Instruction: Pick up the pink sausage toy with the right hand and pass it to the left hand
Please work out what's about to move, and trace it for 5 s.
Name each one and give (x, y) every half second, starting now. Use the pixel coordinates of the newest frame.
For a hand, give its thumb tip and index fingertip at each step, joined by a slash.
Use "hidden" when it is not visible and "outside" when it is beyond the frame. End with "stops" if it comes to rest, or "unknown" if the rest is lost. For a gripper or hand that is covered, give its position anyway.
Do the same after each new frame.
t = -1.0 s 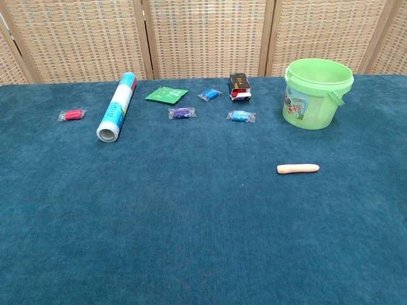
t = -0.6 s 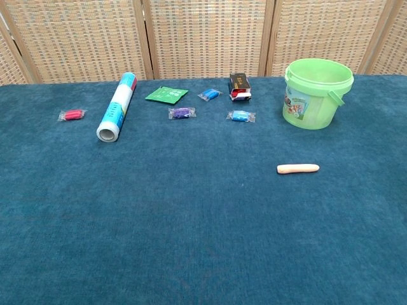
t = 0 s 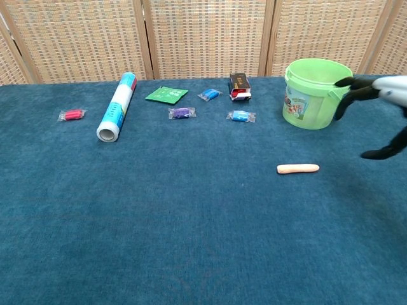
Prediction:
pink sausage toy: (298, 168) (298, 168) (298, 168) (297, 168) (295, 167) (278, 157) (232, 131) (179, 108) (178, 108) (180, 111) (182, 112)
left robot hand: outside outside outside outside outside outside outside (76, 114)/(116, 47) (135, 119)/(158, 81) (157, 119)/(172, 93) (169, 120)/(180, 102)
right robot hand: (362, 155)/(336, 119) (317, 166)/(303, 148) (312, 170)/(302, 157) (308, 173)/(302, 164) (303, 171)/(298, 164) (287, 159)/(282, 154) (243, 133)/(239, 128) (193, 113)/(191, 107) (191, 112)/(191, 106) (193, 115)/(192, 109) (195, 116)/(193, 110)

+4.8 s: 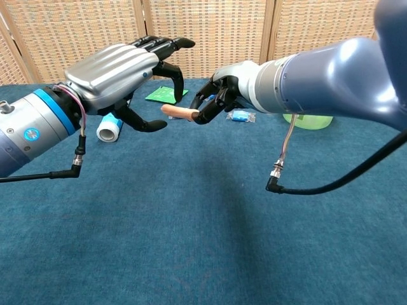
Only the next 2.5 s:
pink sausage toy: (181, 112) (185, 111) (187, 109) (190, 106) (196, 97) (150, 34)
left robot hand: (165, 124)/(178, 100) (173, 116)/(182, 103) (178, 110)/(186, 104) (174, 101)/(182, 97) (159, 79)/(169, 76) (112, 3)/(124, 1)
right robot hand: (193, 116)/(192, 110) (197, 115)/(194, 110) (199, 115)/(197, 110) (210, 117)/(207, 114) (240, 125)/(236, 126) (286, 130)/(281, 130)

